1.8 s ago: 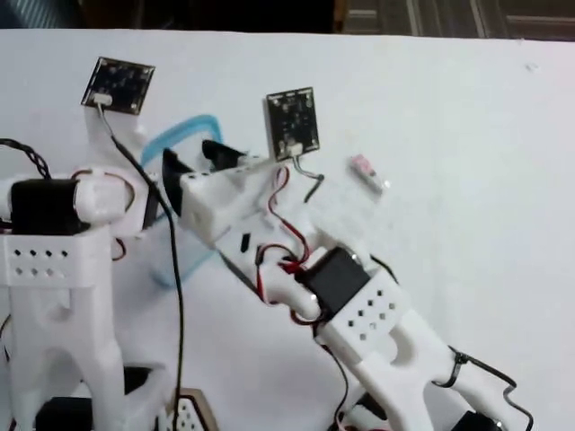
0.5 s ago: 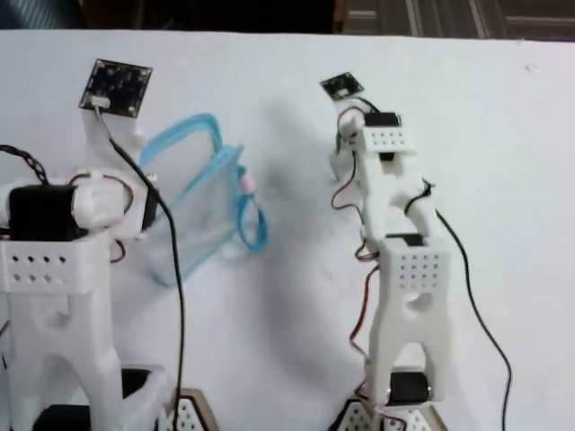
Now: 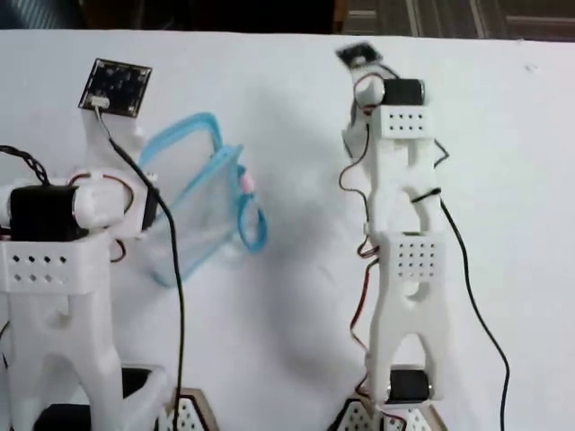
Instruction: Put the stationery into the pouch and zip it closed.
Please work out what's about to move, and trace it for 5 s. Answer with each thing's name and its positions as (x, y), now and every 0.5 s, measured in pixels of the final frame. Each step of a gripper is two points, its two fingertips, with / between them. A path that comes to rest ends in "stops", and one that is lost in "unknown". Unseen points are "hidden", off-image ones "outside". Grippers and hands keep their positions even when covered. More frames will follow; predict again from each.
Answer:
small pink-capped lead case: hidden (261, 51) (193, 74) (241, 136) (267, 141) (228, 121) (192, 148) hidden hidden hidden hidden
right gripper: (363, 163)/(377, 156) (256, 68)/(271, 59) (178, 82)/(202, 73) (225, 147)/(250, 137) (251, 148)/(275, 137) (212, 123)/(236, 113) (179, 156)/(202, 146) (182, 175)/(201, 166) (208, 185)/(224, 176) (235, 194)/(247, 186) (251, 160)/(262, 154)

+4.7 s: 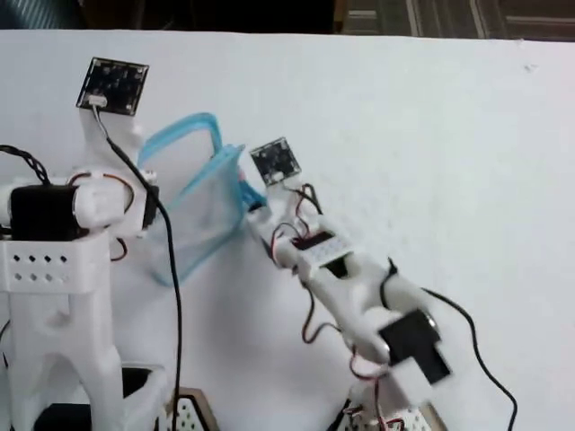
clear pouch with blue trim: (187, 198) (187, 198) (187, 198) (187, 196) (176, 168) (164, 165) (128, 169) (97, 157) (110, 165) (128, 171) (125, 171)
left gripper: (146, 188)/(138, 185) (146, 188)/(138, 185) (146, 188)/(138, 185) (146, 188)/(138, 185) (150, 181)/(142, 178) (122, 171)/(111, 166) (107, 116)/(98, 118) (132, 127)/(122, 129) (91, 165)/(4, 198) (183, 183)/(118, 200) (177, 167)/(131, 185)
right gripper: (245, 198)/(256, 190) (255, 135)/(266, 129) (264, 73)/(275, 68) (261, 0)/(277, 0) (171, 0)/(187, 0) (228, 0)/(244, 0) (223, 13)/(237, 6) (161, 29)/(174, 21) (155, 15)/(169, 6) (152, 6)/(166, 0) (152, 6)/(166, 0)

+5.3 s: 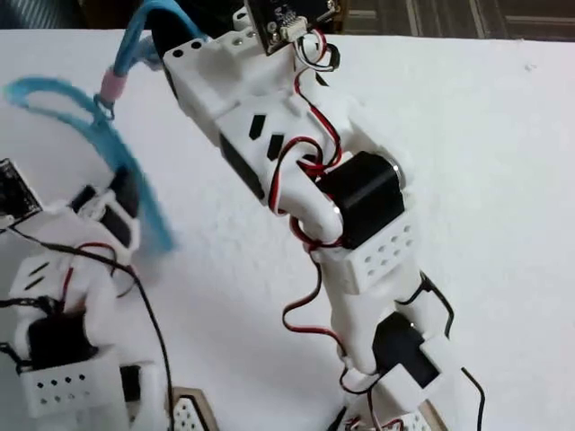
clear pouch with blue trim: (94, 165) (127, 172) (141, 179) (126, 187) (119, 196) (107, 198) (91, 199) (81, 215) (72, 230) (89, 248) (109, 259)
left gripper: (125, 165)/(90, 185) (108, 170)/(61, 187) (125, 188)/(65, 196) (194, 228)/(117, 216) (190, 224)/(116, 219) (167, 218)/(97, 224) (127, 214)/(66, 228) (97, 216)/(60, 224) (68, 217)/(54, 221) (80, 223)/(67, 226) (110, 244)/(89, 249)
right gripper: (150, 6)/(164, 0) (151, 6)/(166, 0) (151, 5)/(165, 0) (149, 4)/(164, 0) (100, 28)/(114, 19) (54, 38)/(68, 25) (29, 33)/(43, 19) (31, 35)/(45, 21) (34, 36)/(47, 24) (70, 7)/(84, 5) (112, 0)/(126, 0)

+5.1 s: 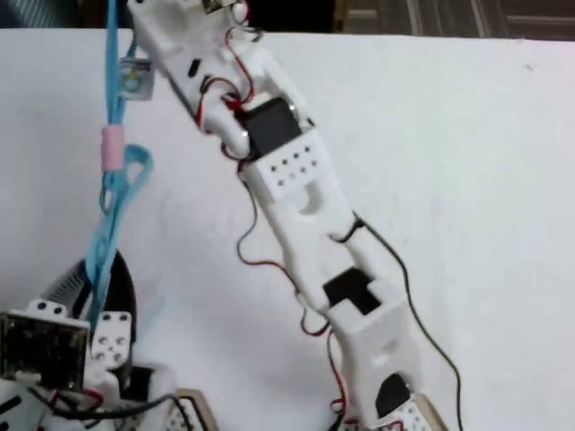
clear pouch with blue trim: (112, 260) (118, 253) (129, 248) (133, 248) (130, 250) (117, 233) (133, 207) (151, 198) (141, 202) (135, 198) (101, 180)
left gripper: (116, 249)/(93, 254) (112, 264)/(86, 271) (120, 264)/(93, 270) (122, 262)/(95, 267) (118, 258)/(91, 262) (109, 239)/(83, 245) (132, 194)/(111, 198) (151, 180)/(135, 181) (148, 162)/(124, 163) (169, 155)/(117, 155) (173, 161)/(112, 165)
right gripper: (120, 0)/(134, 0) (186, 0)/(200, 0) (239, 0)/(252, 0) (271, 12)/(284, 10) (296, 40)/(312, 36) (282, 75)/(380, 40) (189, 74)/(301, 13) (261, 53)/(399, 27) (319, 90)/(456, 60) (353, 114)/(490, 82) (353, 114)/(491, 83)

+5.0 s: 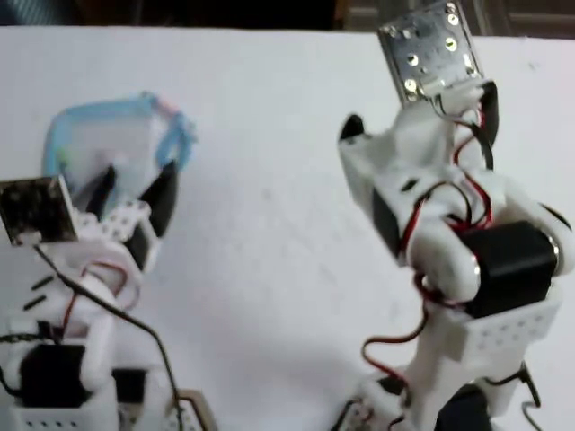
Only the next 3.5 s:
left gripper: (173, 161)/(112, 165) (118, 173)/(111, 174) (123, 203)/(116, 203) (129, 232)/(121, 233) (134, 256)/(126, 256) (136, 259)/(128, 259) (137, 262)/(129, 262) (138, 264)/(130, 264)
right gripper: (353, 114)/(491, 83) (358, 128)/(474, 103) (371, 185)/(453, 168) (384, 241)/(431, 232) (394, 287)/(414, 285) (394, 295)/(411, 293) (394, 302)/(408, 300) (394, 308)/(406, 306)

